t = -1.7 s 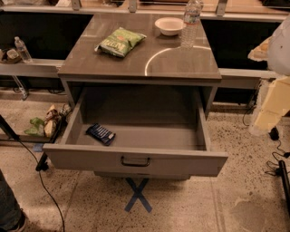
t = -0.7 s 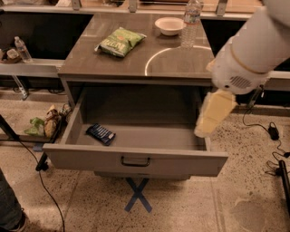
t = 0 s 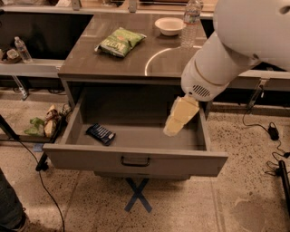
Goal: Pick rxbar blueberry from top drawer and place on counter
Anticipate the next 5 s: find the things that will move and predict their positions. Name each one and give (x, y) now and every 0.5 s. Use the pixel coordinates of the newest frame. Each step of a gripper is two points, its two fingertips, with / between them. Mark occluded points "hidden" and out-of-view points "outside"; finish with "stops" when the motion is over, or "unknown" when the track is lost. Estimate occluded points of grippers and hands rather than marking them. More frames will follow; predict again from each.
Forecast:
robot gripper with yellow fingers: (168, 133)/(184, 81) (153, 130)/(171, 86) (138, 127)/(158, 91) (127, 124)/(150, 94) (124, 125)/(147, 96) (116, 128)/(139, 104) (108, 131)/(129, 110) (101, 134)/(121, 114) (98, 136)/(117, 117) (94, 136)/(112, 120) (89, 139)/(107, 121)

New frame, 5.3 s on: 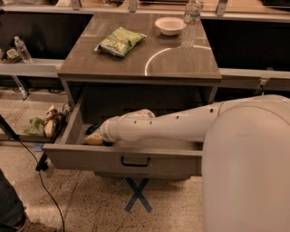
dark blue rxbar blueberry: (101, 135) (101, 134) (101, 134) (106, 128) (123, 110) (123, 109) (126, 103) (132, 94) (136, 83) (147, 75) (150, 68)
robot gripper with yellow fingers: (87, 140)/(104, 122) (91, 135)/(102, 124) (92, 133)/(101, 125) (97, 127)/(106, 118) (112, 110)/(122, 100) (113, 108)/(123, 98) (116, 103)/(126, 92) (121, 94)/(132, 83) (125, 82)/(135, 71) (137, 74)/(146, 63) (140, 67)/(149, 57)

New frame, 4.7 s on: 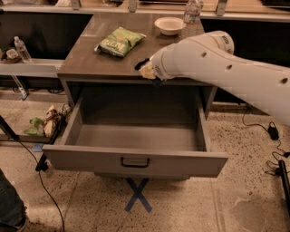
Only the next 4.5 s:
dark blue rxbar blueberry: (150, 72) (150, 66) (149, 60) (147, 47) (143, 20) (150, 26) (157, 32) (161, 38) (159, 47) (157, 56)
robot gripper with yellow fingers: (140, 71)/(150, 61) (140, 65)/(149, 55) (139, 60)/(149, 50) (137, 47)/(147, 37) (132, 22)/(142, 11) (140, 27)/(149, 17) (148, 32)/(156, 22) (153, 37)/(162, 26) (151, 41)/(164, 27) (150, 44)/(167, 28)

